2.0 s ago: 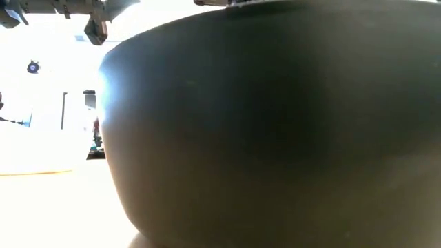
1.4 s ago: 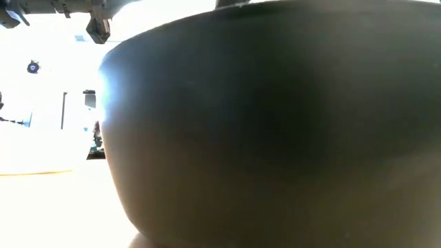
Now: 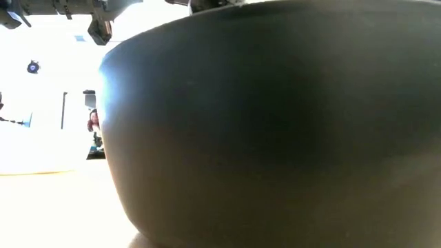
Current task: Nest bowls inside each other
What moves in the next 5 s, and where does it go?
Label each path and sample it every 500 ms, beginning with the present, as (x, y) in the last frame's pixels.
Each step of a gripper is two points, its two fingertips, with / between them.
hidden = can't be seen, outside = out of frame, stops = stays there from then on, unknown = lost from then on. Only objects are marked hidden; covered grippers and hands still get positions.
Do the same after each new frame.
left gripper: (143, 1)/(140, 1) (145, 3)/(141, 1) (145, 3)/(141, 1) (144, 2)/(141, 1) (144, 2)/(141, 1) (144, 2)/(141, 1) (144, 2)/(141, 1) (144, 2)/(141, 1) (143, 7)/(140, 6) (133, 34)/(131, 33) (107, 72)/(109, 70)
right gripper: (215, 72)/(225, 72) (216, 74)/(226, 74) (223, 69)/(233, 69) (205, 77)/(216, 77) (205, 74)/(216, 74) (215, 72)/(226, 72) (212, 73)/(224, 73) (199, 78)/(211, 78) (218, 68)/(230, 68) (241, 55)/(254, 55) outside

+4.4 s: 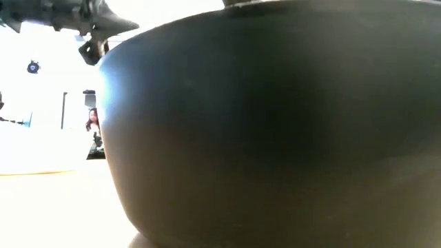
white bowl: (33, 150) (33, 150) (33, 150) (33, 150) (33, 150) (38, 150) (63, 142) (111, 96) hidden hidden hidden
left gripper: (139, 27)/(136, 25) (112, 64)/(114, 63) (88, 96)/(93, 94) (71, 117)/(78, 115) (59, 135)/(72, 134) (58, 146)/(70, 146) (74, 139)/(79, 139) (103, 94)/(108, 93) (157, 60)/(161, 58) (186, 63)/(190, 62) (192, 81)/(196, 80)

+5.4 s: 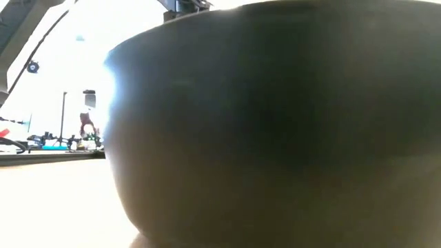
left gripper: (193, 88)/(197, 87) (196, 84)/(204, 83) (196, 84)/(206, 82) (196, 84)/(207, 82) (196, 83)/(209, 80) (194, 76)/(207, 73) (143, 63)/(157, 59) outside outside outside outside

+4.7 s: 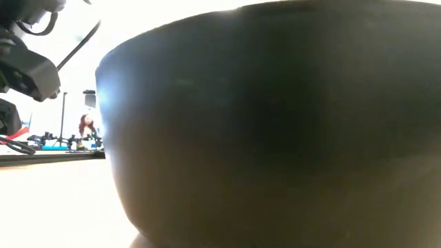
white bowl: hidden hidden hidden (10, 106) (110, 29) (182, 30) hidden hidden hidden hidden hidden
left gripper: outside outside outside (14, 100)/(19, 98) (106, 24)/(112, 22) (173, 34)/(179, 32) (198, 48)/(203, 46) (195, 66)/(200, 64) (192, 81)/(197, 79) (190, 85)/(195, 84) (190, 84)/(198, 83)

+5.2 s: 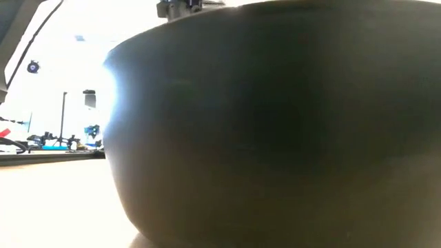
left gripper: (190, 83)/(200, 81) (189, 81)/(201, 79) (192, 66)/(206, 63) (195, 61)/(209, 59) (195, 72)/(207, 70) (193, 76)/(205, 73) (178, 69)/(192, 67) (167, 80)/(182, 77) (152, 85)/(172, 82) (125, 109)/(153, 106) (120, 117)/(148, 114)

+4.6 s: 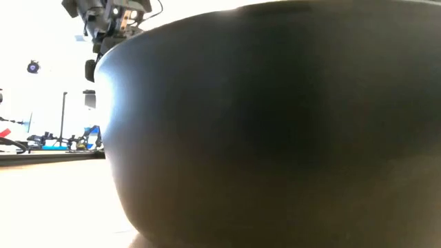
left gripper: (119, 115)/(148, 112) (120, 118)/(148, 115) (122, 118)/(148, 115) (123, 117)/(148, 115) (124, 117)/(148, 114) (124, 117)/(148, 114) (124, 117)/(148, 114) (124, 117)/(148, 114) (132, 114)/(153, 111) (141, 109)/(159, 106) (145, 107)/(162, 105)

